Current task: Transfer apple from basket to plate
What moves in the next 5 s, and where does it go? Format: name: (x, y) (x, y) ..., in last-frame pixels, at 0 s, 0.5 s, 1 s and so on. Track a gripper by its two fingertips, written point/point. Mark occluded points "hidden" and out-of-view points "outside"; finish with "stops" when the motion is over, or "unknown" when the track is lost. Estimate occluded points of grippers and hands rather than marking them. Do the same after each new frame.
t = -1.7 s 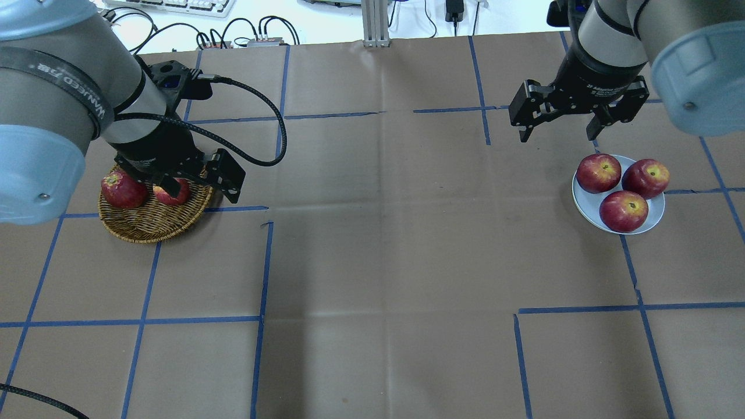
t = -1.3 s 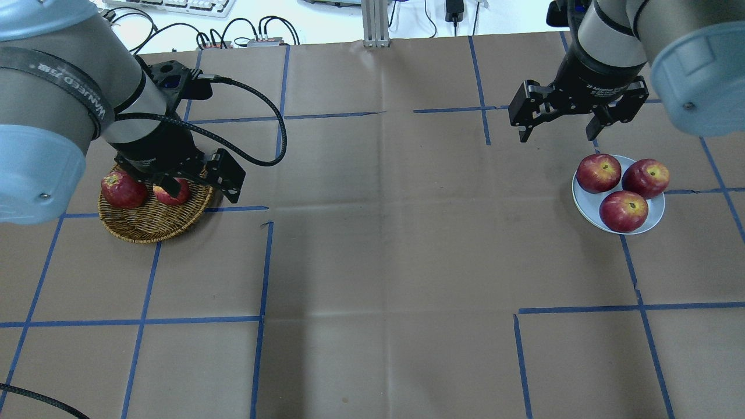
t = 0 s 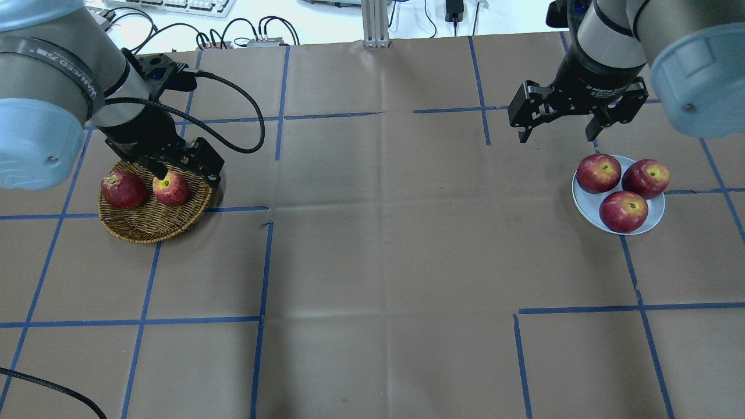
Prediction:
red-yellow apple: (171, 187) (171, 187) (171, 187) (171, 187) (171, 187) (171, 187) (174, 187) (190, 171) (290, 193) (359, 208) (386, 215)
robot's left gripper: (168, 176)/(216, 184) (156, 164)/(198, 173) (148, 166)/(186, 176) (144, 173)/(179, 183) (155, 178)/(188, 188) (159, 184)/(192, 193) (166, 188)/(188, 194) (183, 172)/(208, 174) (277, 194)/(305, 191) (358, 216)/(383, 209) (372, 219)/(396, 212)

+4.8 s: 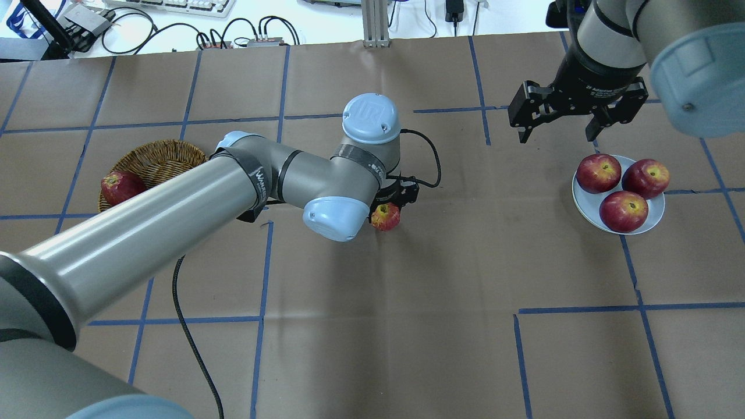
robot's left gripper: (371, 218)/(395, 211) (372, 219)/(396, 212) (371, 219)/(397, 212) (363, 213)/(402, 202) (334, 194)/(380, 186) (239, 187)/(295, 190) (202, 208)/(259, 215) (201, 215)/(257, 223) (205, 201)/(261, 208) stops
robot's right gripper: (524, 137)/(586, 135) (524, 137)/(586, 135) (524, 137)/(586, 136) (524, 137)/(585, 136) (523, 138)/(584, 137) (515, 141)/(575, 140) (446, 150)/(501, 149) (384, 170)/(431, 171) (367, 191)/(409, 191) (370, 210)/(411, 210) (371, 217)/(408, 217)

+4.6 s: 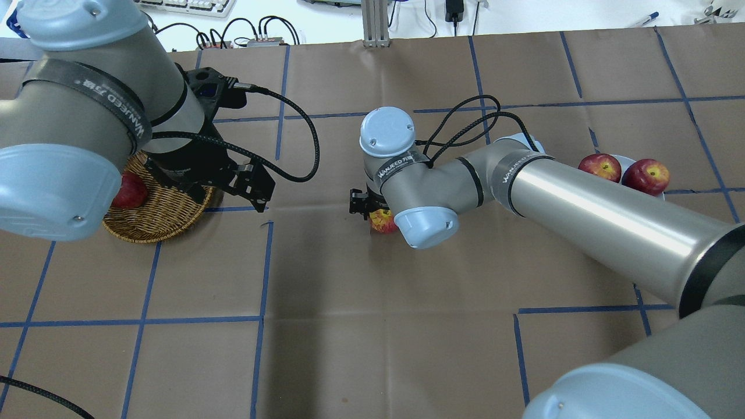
red-yellow apple: (384, 215) (385, 215) (417, 192) (463, 164) (587, 142) (645, 166) (647, 177) (646, 176) (644, 175) stops
robot's right gripper: (370, 214)/(411, 213) (374, 217)/(406, 217) (379, 201)/(407, 201) (446, 165)/(477, 166) (568, 146)/(601, 141) (637, 167)/(668, 161) (629, 181)/(658, 175) (625, 179)/(654, 173) (622, 176)/(663, 167) (624, 162)/(671, 153) (588, 148)/(640, 142)

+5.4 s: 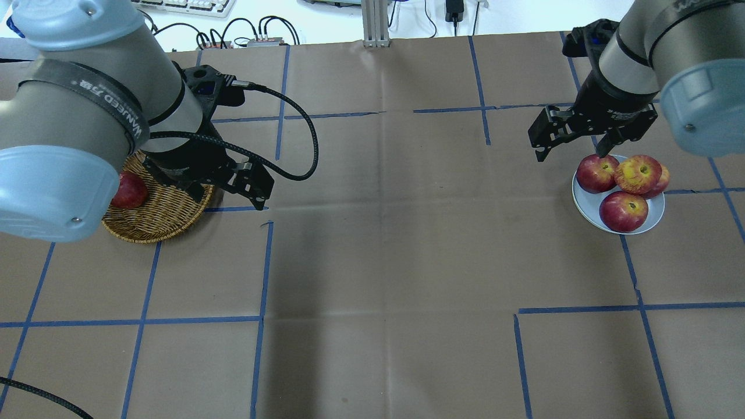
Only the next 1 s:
robot's right gripper: (544, 155)/(600, 151) (530, 165)/(590, 163) (522, 155)/(582, 152)

